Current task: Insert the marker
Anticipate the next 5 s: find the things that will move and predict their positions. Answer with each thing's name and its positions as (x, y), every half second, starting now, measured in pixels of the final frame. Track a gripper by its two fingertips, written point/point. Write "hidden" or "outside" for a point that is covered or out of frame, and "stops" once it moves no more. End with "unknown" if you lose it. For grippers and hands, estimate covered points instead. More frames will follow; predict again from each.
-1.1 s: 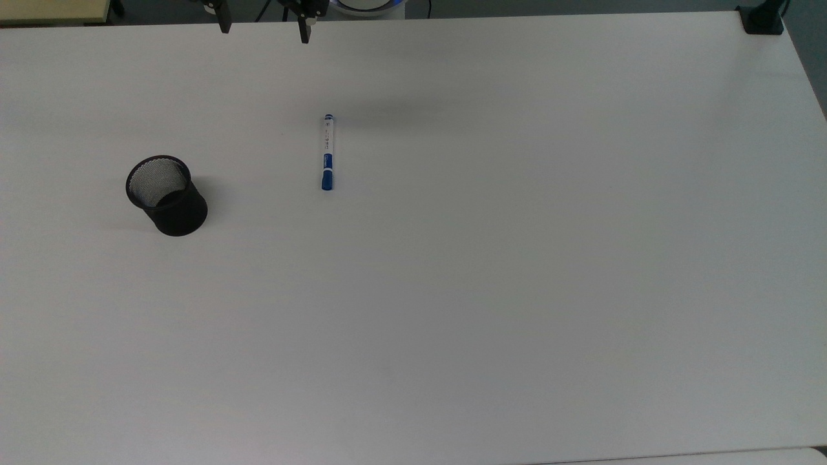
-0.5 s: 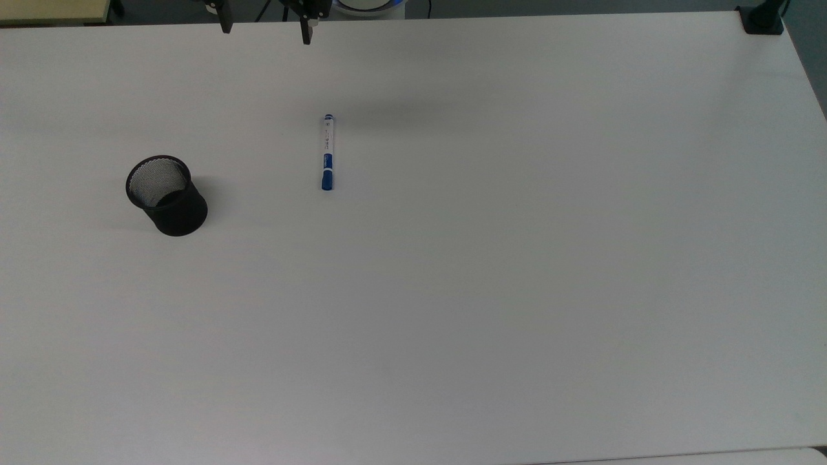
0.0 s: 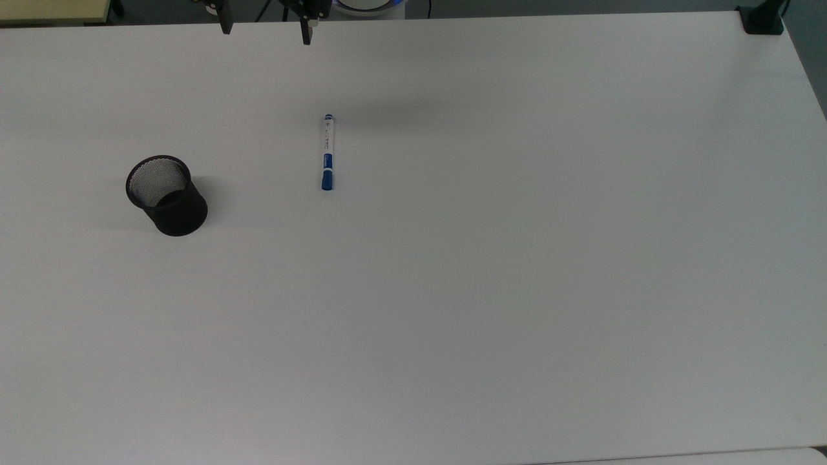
blue and white marker: (328, 152) (328, 152) (328, 152) (328, 152) (329, 152) (329, 152) (329, 152) (328, 153) (324, 153) (277, 144) (200, 144)
black robot gripper: (226, 34)/(308, 44) (249, 94)/(321, 96) (275, 148)/(335, 149) (303, 181)/(346, 185) (319, 187)/(327, 188) (296, 176)/(312, 179) (290, 172)/(328, 179) (298, 176)/(331, 182) (310, 180)/(321, 181) (263, 168)/(276, 170) (183, 163)/(198, 165)

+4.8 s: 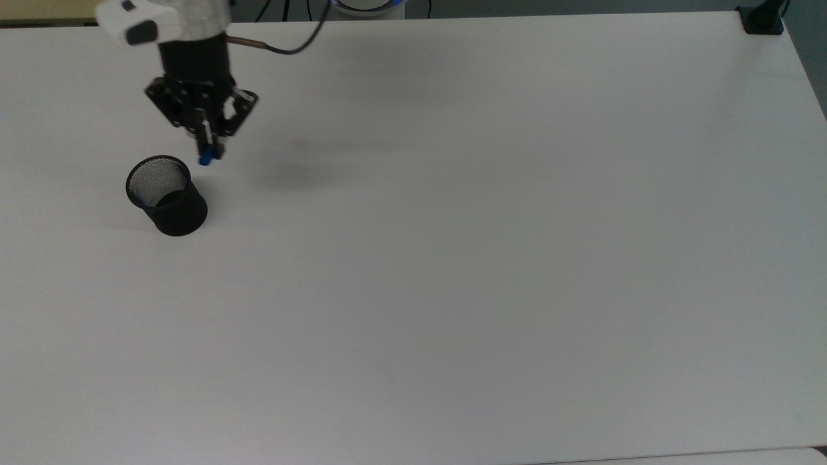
blue and white marker: (218, 134) (170, 159) (145, 180) (140, 188) (136, 189) (133, 189) (160, 196) stops
black robot gripper: (204, 156)/(218, 159) (150, 174)/(166, 174) (123, 191)/(141, 190) (121, 203)/(138, 200) (118, 204)/(136, 200) (115, 203)/(135, 199) (92, 190)/(156, 191) (81, 172)/(155, 174) (55, 103)/(127, 96) (39, 14)/(114, 4) outside

